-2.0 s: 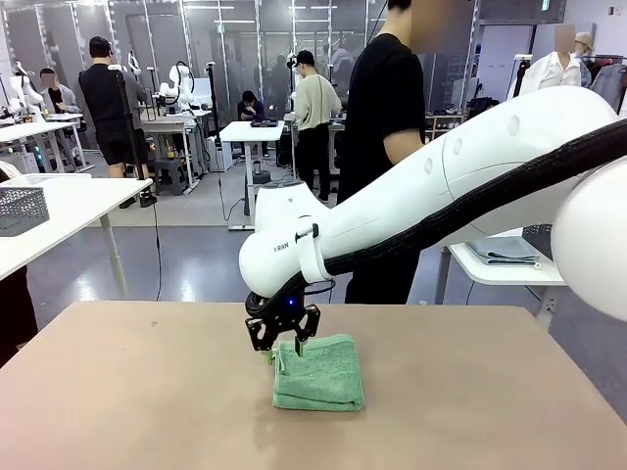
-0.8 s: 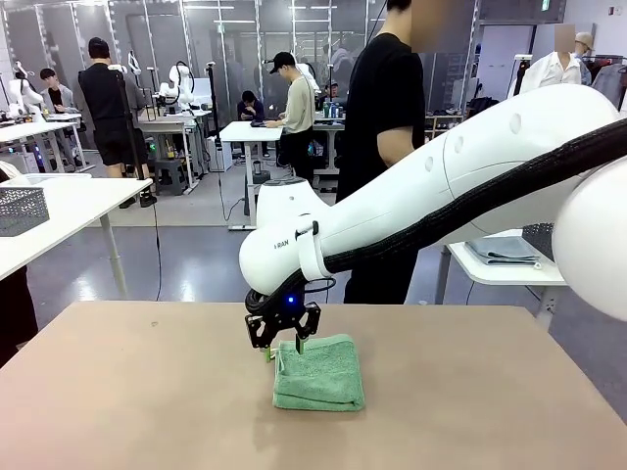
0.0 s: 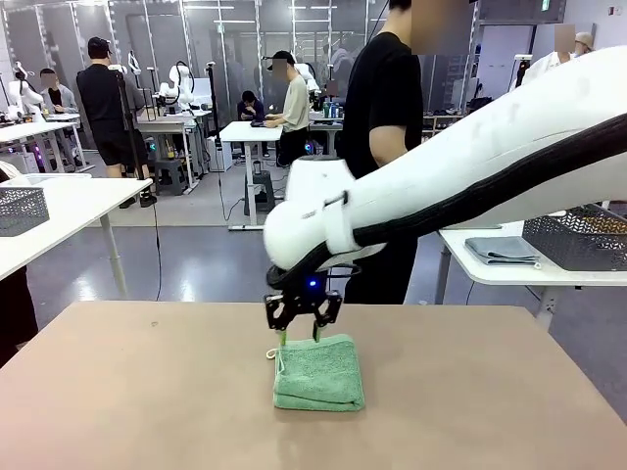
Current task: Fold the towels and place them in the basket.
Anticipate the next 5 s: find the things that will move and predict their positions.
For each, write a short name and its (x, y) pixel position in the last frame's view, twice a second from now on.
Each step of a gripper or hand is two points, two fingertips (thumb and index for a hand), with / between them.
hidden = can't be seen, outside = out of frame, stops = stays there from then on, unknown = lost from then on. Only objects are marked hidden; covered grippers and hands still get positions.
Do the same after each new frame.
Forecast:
light green towel: (318, 374) (318, 374) (318, 374) (318, 374) (318, 374) (316, 375) (315, 375) (315, 375) (357, 359) (448, 371) (500, 386)
dark green towel: (468, 218) (468, 218) hidden hidden hidden hidden hidden (446, 182) hidden (454, 209) (453, 209)
hand on the left: outside outside outside outside outside outside outside outside outside (458, 212)/(454, 220) (469, 207)/(464, 216)
hand on the right: outside outside outside outside outside outside outside (443, 164)/(452, 167) (453, 176)/(461, 178) (459, 207)/(472, 208) outside
robot's right gripper: (311, 342)/(280, 345) (361, 347)/(331, 339) (372, 371)/(347, 356) (366, 385)/(343, 370) (348, 379)/(338, 372) (342, 380)/(336, 376) (339, 379)/(336, 377) (339, 379)/(336, 377) (375, 347)/(372, 345) (469, 360)/(466, 359) (542, 379)/(519, 376)

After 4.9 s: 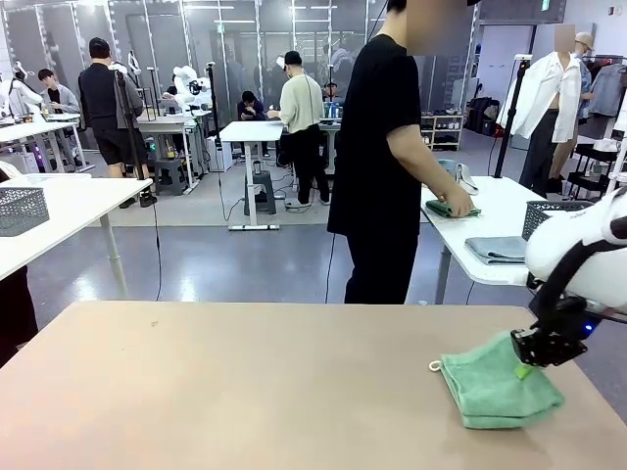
dark green towel: (454, 209) (452, 210) (456, 212) (490, 215) (503, 234) (505, 243) stops
hand on the left: (469, 207)/(464, 215) (467, 207)/(464, 217) (473, 207)/(470, 216) (513, 206)/(508, 215) (515, 232)/(515, 244) (489, 245)/(487, 256) (454, 243)/(445, 253) (430, 242)/(419, 253) (410, 242)/(399, 253) (391, 240)/(379, 251) (376, 247)/(370, 259)
hand on the right: outside outside outside outside outside outside outside (450, 150)/(456, 146) (450, 159)/(456, 157) (447, 164)/(453, 164) (446, 154)/(452, 152)
robot's right gripper: (531, 377)/(516, 375) (560, 374)/(522, 373) (571, 364)/(524, 365) (570, 364)/(524, 365) (570, 364)/(524, 365) (570, 362)/(524, 363) (589, 266)/(542, 274) outside/(599, 187) outside/(614, 180) stops

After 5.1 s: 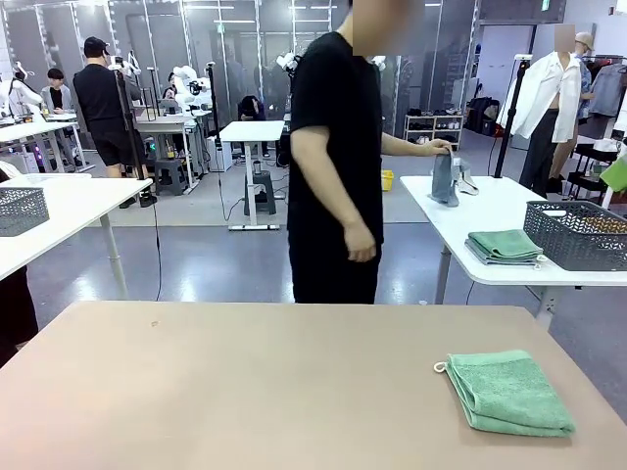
light blue towel: (445, 180) (360, 233) (282, 273) (291, 259) (288, 330) (285, 385) stops
hand on the left: (373, 249)/(368, 260) (344, 227)/(341, 244) (265, 232)/(265, 242) (225, 217)/(224, 232) (229, 272)/(228, 290) (232, 310)/(231, 331) (233, 284)/(234, 300) (241, 297)/(235, 310) (291, 299)/(285, 311) (374, 261)/(368, 274) (375, 254)/(368, 265)
hand on the right: (446, 152)/(452, 150) (353, 210)/(362, 217) (319, 238)/(322, 248) (347, 228)/(347, 241) (352, 276)/(351, 292) (362, 309)/(362, 326) (388, 280)/(400, 293) (395, 234)/(409, 237) (377, 224)/(382, 232) (420, 186)/(428, 187) (446, 170)/(453, 170)
robot's left gripper: outside outside outside outside outside outside outside outside outside outside (53, 414)/(68, 344)
robot's right gripper: outside/(612, 181) outside/(612, 181) outside/(612, 181) outside/(612, 181) outside/(612, 181) outside/(612, 181) outside/(612, 181) outside/(612, 181) (619, 175)/(581, 204) (476, 270)/(471, 324) (424, 351)/(423, 407)

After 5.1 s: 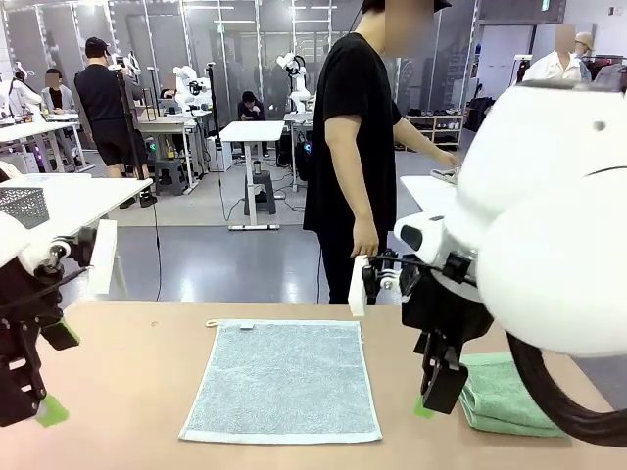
beige-gray towel: (457, 178) (452, 169) (445, 169) (442, 184) (437, 195) (445, 197) (464, 199) (484, 202) (471, 210) stops
hand on the left: (375, 253)/(367, 263) (406, 230)/(400, 239) outside (462, 183)/(466, 193) (458, 192)/(460, 202) (461, 196)/(461, 207) (471, 194)/(470, 205) (481, 192)/(478, 203) (454, 208)/(449, 218) (460, 198)/(455, 208) (487, 193)/(483, 201)
hand on the right: (452, 166)/(458, 166) (455, 151)/(462, 148) (451, 146)/(458, 141) (441, 155)/(447, 150) (431, 162)/(436, 159) outside outside outside outside outside (452, 173)/(458, 170)
robot's left gripper: (59, 419)/(74, 349) (65, 418)/(80, 349) (87, 417)/(110, 353) (134, 415)/(159, 361) (165, 435)/(183, 385) (175, 455)/(193, 407) (180, 461)/(196, 414) (181, 465)/(195, 419) (185, 466)/(197, 425) (193, 452)/(196, 442) (195, 445)/(196, 443)
robot's right gripper: (421, 357)/(420, 412) (419, 360)/(418, 414) (408, 378)/(407, 432) (392, 409)/(392, 462) (383, 421)/outside (371, 408)/(378, 457) (363, 408)/(372, 453) (364, 412)/(373, 457) (364, 416)/(373, 461) (367, 427)/(373, 456) (366, 426)/(369, 445)

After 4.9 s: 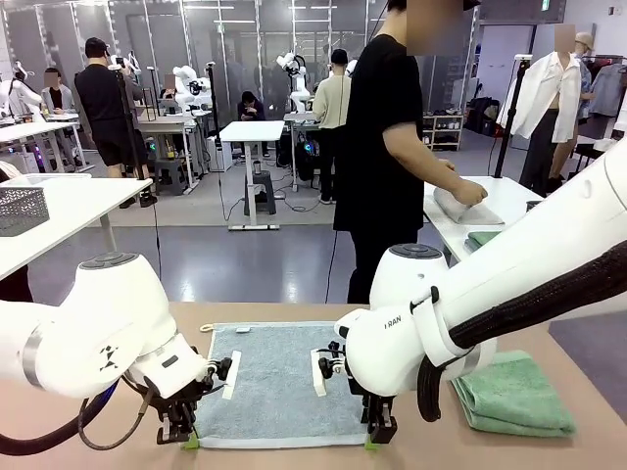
light blue towel: (281, 385) (281, 385) (281, 386) (280, 394) (280, 388) (280, 380) (279, 371) stops
hand on the left: (485, 193)/(481, 201) (497, 194)/(493, 203) (497, 205)/(500, 217) outside outside outside outside outside outside outside outside
hand on the right: (449, 171)/(455, 168) (463, 177)/(470, 176) outside outside outside outside outside outside outside outside outside
robot's left gripper: (195, 447)/(196, 442) (196, 444)/(196, 443) (200, 425)/(201, 424) (193, 406)/(193, 405) (193, 373)/(193, 372) (208, 334)/(209, 333) (206, 332)/(206, 332) (207, 333)/(207, 332) (210, 343)/(210, 342) (207, 349)/(207, 348) (211, 351)/(214, 331)
robot's right gripper: (366, 424)/(370, 447) (368, 433)/(368, 435) (366, 413)/(366, 415) (361, 389)/(361, 391) (356, 367)/(356, 368) (350, 334)/(350, 335) (346, 325)/(345, 326) (342, 325)/(342, 326) (342, 330)/(341, 331) (346, 336)/(345, 336) (351, 322)/(347, 337)

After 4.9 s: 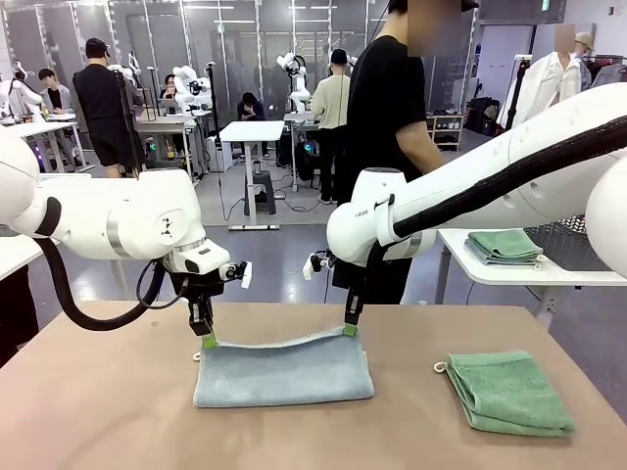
robot's left gripper: (211, 351)/(214, 336) (211, 343)/(213, 326) (217, 339)/(205, 321) (210, 334)/(184, 319) (211, 331)/(186, 318) (149, 274)/(113, 263) outside outside outside outside outside
robot's right gripper: (351, 326)/(347, 337) (351, 316)/(346, 331) (363, 311)/(341, 330) (369, 322)/(338, 339) (368, 321)/(337, 337) (375, 337)/(334, 342) (384, 363)/(340, 362) (390, 371)/(347, 369) (386, 377)/(346, 375) (374, 378)/(348, 377) (358, 377)/(354, 377)

